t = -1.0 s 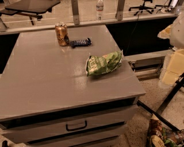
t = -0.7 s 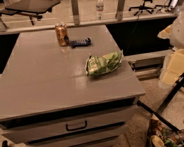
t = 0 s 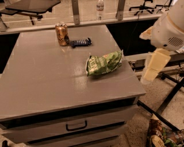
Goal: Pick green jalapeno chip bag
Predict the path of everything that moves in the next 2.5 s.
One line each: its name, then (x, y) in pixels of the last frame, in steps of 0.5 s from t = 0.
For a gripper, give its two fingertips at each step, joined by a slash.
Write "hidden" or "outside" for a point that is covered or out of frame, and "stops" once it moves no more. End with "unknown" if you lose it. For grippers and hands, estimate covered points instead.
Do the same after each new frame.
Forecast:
robot gripper: (145, 83)/(140, 37) (121, 81)/(117, 42) (104, 84)/(102, 49) (103, 78)/(102, 53) (102, 72)/(101, 57) (101, 69)/(101, 60)

